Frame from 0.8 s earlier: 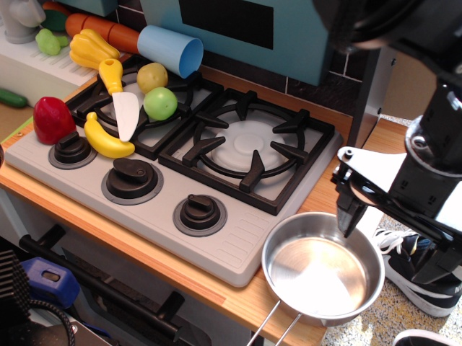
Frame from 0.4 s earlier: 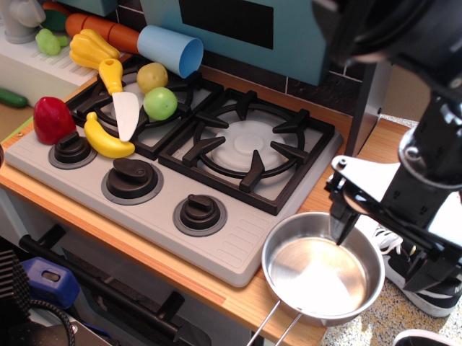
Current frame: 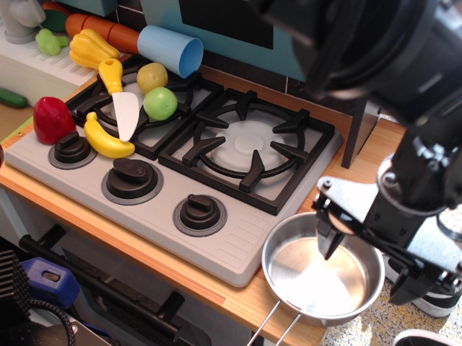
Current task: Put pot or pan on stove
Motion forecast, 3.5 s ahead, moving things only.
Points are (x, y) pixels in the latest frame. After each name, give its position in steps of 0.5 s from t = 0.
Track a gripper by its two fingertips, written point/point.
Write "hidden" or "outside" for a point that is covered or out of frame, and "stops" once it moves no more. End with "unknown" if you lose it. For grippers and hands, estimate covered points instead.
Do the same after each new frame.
steel pan with wire handle: (321, 272) (323, 271) (325, 271) (324, 267) (317, 265) (300, 215) (270, 159) (249, 124)
black robot gripper: (326, 259)/(393, 303) (320, 275)/(384, 314) (314, 291)/(375, 324) (330, 302)/(369, 322) (347, 303)/(360, 317) (334, 255)/(347, 270) (300, 190)/(311, 207) (270, 151)/(280, 168)

